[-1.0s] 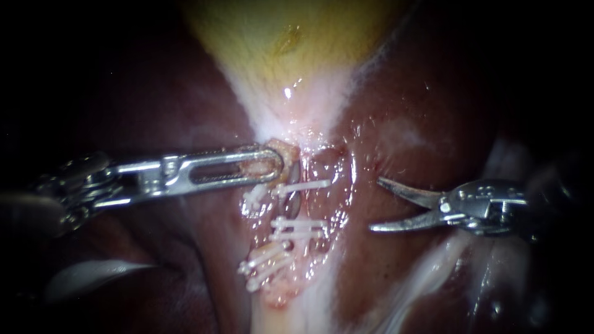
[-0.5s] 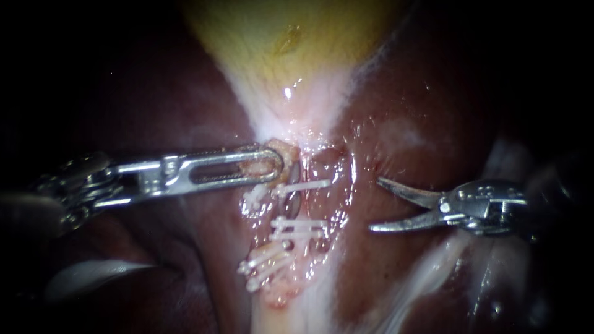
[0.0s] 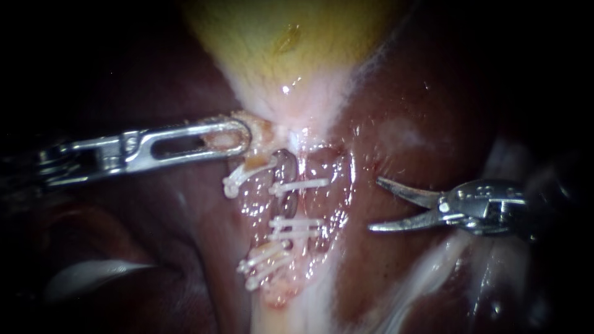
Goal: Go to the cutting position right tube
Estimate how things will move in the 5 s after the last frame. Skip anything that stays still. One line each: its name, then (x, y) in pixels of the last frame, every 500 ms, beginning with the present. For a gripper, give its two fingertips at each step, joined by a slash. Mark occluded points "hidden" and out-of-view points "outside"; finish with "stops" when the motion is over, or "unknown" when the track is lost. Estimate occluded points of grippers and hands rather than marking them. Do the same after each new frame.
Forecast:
tube stump with one white clip: (247, 152) (236, 147) stops
thin red tube with white clips: (302, 199) (300, 199) (299, 199) (300, 199) (298, 199) (297, 199) (297, 199) (299, 199) (299, 200) (294, 200) (283, 200)
left gripper: (250, 137)/(245, 131) (236, 131)/(231, 125) stops
right gripper: (376, 180)/(368, 227) (376, 180)/(368, 227) (361, 183)/(350, 228) (342, 192)/(330, 235) (326, 195)/(313, 229) (310, 197)/(295, 223) (299, 199)/(282, 220) (293, 200)/(275, 222) (290, 201)/(275, 225) (274, 201)/(269, 230) (248, 204)/(252, 236)

